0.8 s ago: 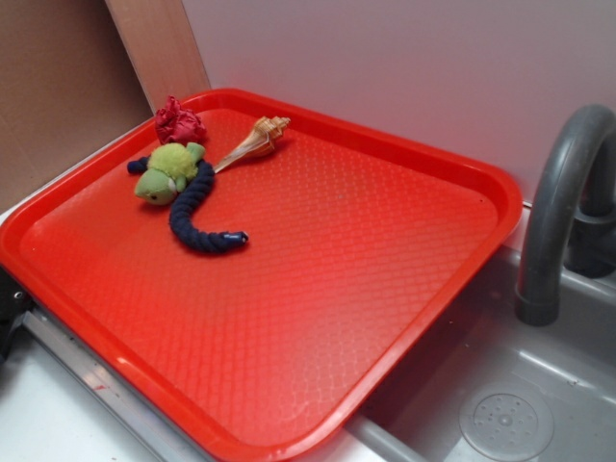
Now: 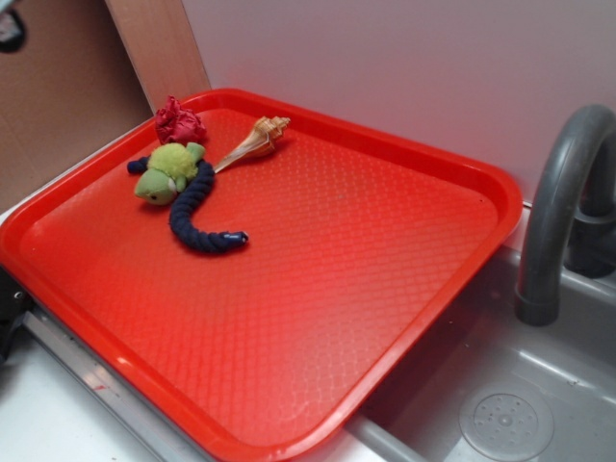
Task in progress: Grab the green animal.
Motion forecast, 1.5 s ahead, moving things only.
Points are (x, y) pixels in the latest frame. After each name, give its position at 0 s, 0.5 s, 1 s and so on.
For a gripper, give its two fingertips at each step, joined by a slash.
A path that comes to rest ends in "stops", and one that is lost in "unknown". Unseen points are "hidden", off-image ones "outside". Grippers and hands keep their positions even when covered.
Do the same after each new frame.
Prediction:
robot's right gripper: outside/(10, 52) (83, 100)/(122, 105) (127, 147)/(169, 156) (162, 195)/(202, 208)

